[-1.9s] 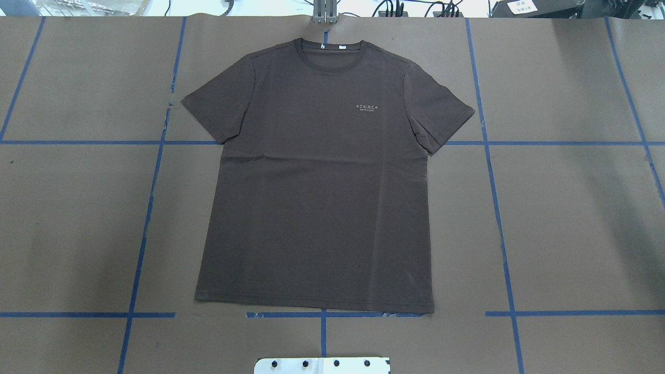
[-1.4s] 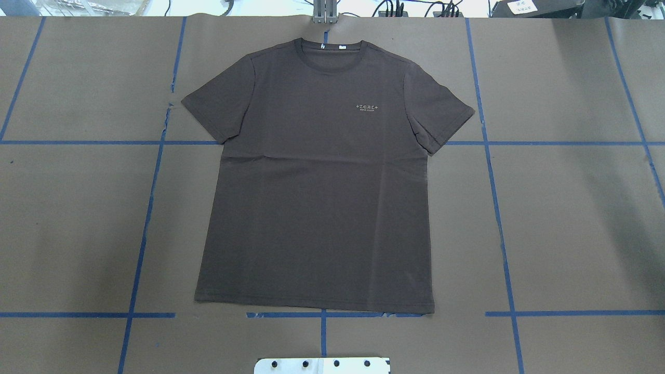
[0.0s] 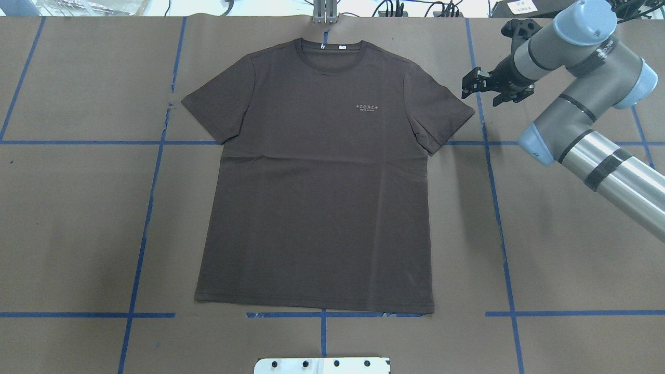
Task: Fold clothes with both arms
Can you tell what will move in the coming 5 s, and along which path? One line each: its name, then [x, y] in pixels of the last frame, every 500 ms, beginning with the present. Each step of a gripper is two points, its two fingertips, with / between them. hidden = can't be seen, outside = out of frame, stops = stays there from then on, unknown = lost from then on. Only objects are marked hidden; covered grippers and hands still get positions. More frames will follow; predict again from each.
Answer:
robot's left gripper: outside outside outside outside outside outside outside outside outside [98, 106]/[132, 101] [146, 100]/[180, 94]
robot's right gripper: [464, 97]/[494, 104] [455, 103]/[478, 110] [456, 105]/[478, 112] [458, 107]/[478, 113] [466, 110]/[468, 111] [446, 103]/[447, 103] [393, 101]/[394, 101] [381, 96]/[386, 99] [376, 92]/[401, 104] [420, 119]/[452, 136] [436, 122]/[468, 140]

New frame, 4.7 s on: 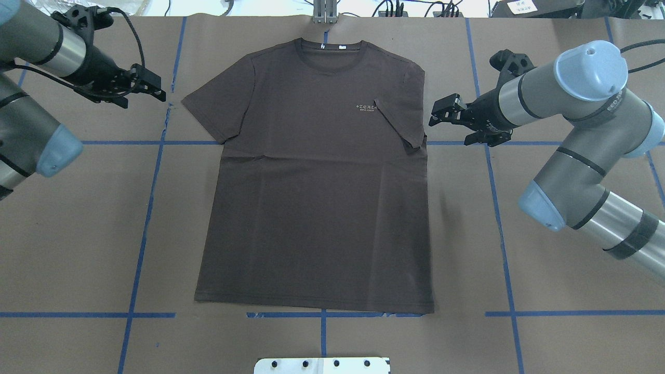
robot's left gripper: [128, 105]/[163, 99] [159, 98]/[191, 92] [168, 95]/[197, 92] [171, 95]/[198, 93] [173, 95]/[199, 93] [179, 98]/[197, 96] [188, 98]/[192, 98] [208, 93]/[208, 93] [238, 91]/[239, 91] [258, 83]/[258, 83] [264, 93]/[268, 92]
robot's right gripper: [431, 123]/[464, 141] [438, 120]/[470, 138] [441, 118]/[473, 137] [447, 122]/[479, 141] stops

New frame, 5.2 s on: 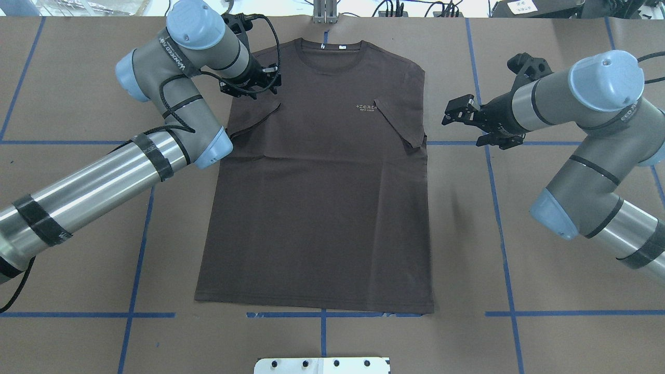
robot's left gripper: [260, 95]/[273, 92] [262, 113]/[285, 106] [261, 135]/[283, 127] [262, 139]/[284, 131] [262, 145]/[286, 136] [262, 146]/[286, 137] [259, 147]/[282, 139] [255, 153]/[279, 143] [231, 222]/[252, 212] [200, 271]/[223, 261] [194, 297]/[217, 286]
robot's right gripper: [444, 123]/[476, 142] [428, 153]/[461, 170] [398, 241]/[432, 263] [400, 285]/[430, 309] [411, 293]/[440, 315] [415, 296]/[443, 317] [424, 302]/[437, 312] [428, 307]/[429, 308] stops

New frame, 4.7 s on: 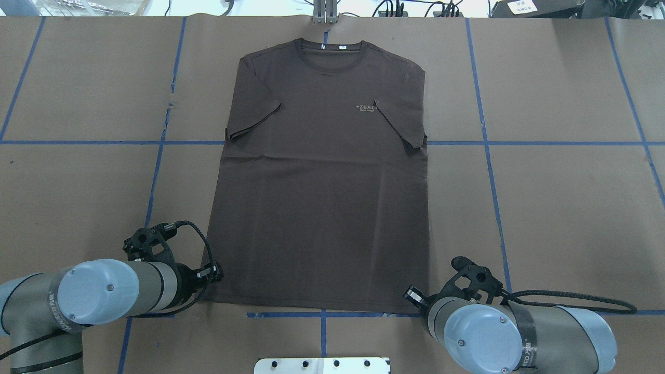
robot's left gripper: [197, 286]/[219, 276] [193, 301]/[216, 290] [193, 302]/[212, 292] [200, 297]/[200, 297] [190, 302]/[195, 299] [194, 306]/[214, 296] [196, 305]/[215, 296] [195, 305]/[213, 296] [195, 304]/[211, 297] [204, 299]/[204, 299] [208, 303]/[209, 302]
robot's right gripper: [426, 307]/[426, 307] [426, 307]/[427, 307] [426, 306]/[427, 307] [426, 306]/[427, 307] [427, 306]/[427, 306] [428, 306]/[429, 306] [428, 306]/[429, 306] [428, 306]/[429, 306] [428, 306]/[429, 306] [428, 306]/[429, 306] [441, 307]/[442, 308]

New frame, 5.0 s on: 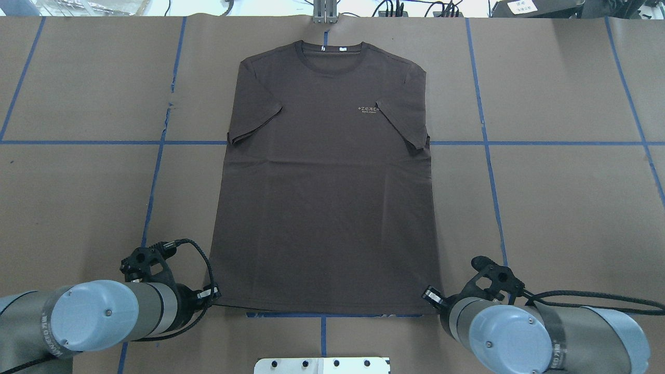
dark brown T-shirt: [327, 184] [330, 211] [330, 214] [329, 180] [326, 152] [326, 144] [327, 141] stops
robot's left gripper: [208, 303]/[209, 303] [214, 351]/[215, 350] [218, 341]/[219, 341] [226, 235]/[227, 235] [218, 138]/[218, 138] [217, 113]/[217, 112] [224, 111]/[224, 110] [223, 107]/[223, 107] [221, 102]/[222, 102] [219, 104]/[234, 97] [230, 105]/[246, 98]
robot's right gripper: [442, 307]/[443, 308] [464, 323]/[464, 324] [457, 305]/[458, 306] [429, 215]/[430, 216] [429, 139]/[430, 139] [428, 106]/[429, 106] [423, 89]/[423, 90] [418, 85]/[418, 86] [413, 83]/[416, 85] [405, 82]/[421, 94] [421, 130]/[438, 145]

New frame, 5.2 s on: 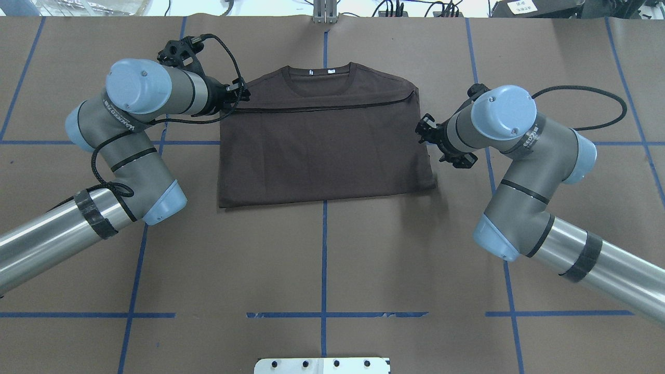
dark brown T-shirt: [325, 137] [325, 137] [325, 137] [325, 137] [325, 137] [334, 152] [354, 193] [368, 241] stops
robot's left gripper: [231, 105]/[247, 97] [232, 105]/[249, 96] [231, 106]/[247, 97] [231, 106]/[247, 97] [231, 106]/[247, 97] [232, 105]/[248, 95] [238, 114]/[254, 104] [242, 144]/[259, 132] [235, 202]/[254, 187] [238, 226]/[258, 212] [232, 228]/[254, 212]
robot's right gripper: [423, 142]/[441, 158] [422, 163]/[440, 181] [420, 171]/[438, 189] [423, 176]/[440, 193] [429, 186]/[434, 191] [435, 200]/[436, 201] [436, 289]/[436, 289] [430, 364]/[432, 365] [417, 326]/[452, 351] [421, 300]/[458, 328] [422, 298]/[460, 327]

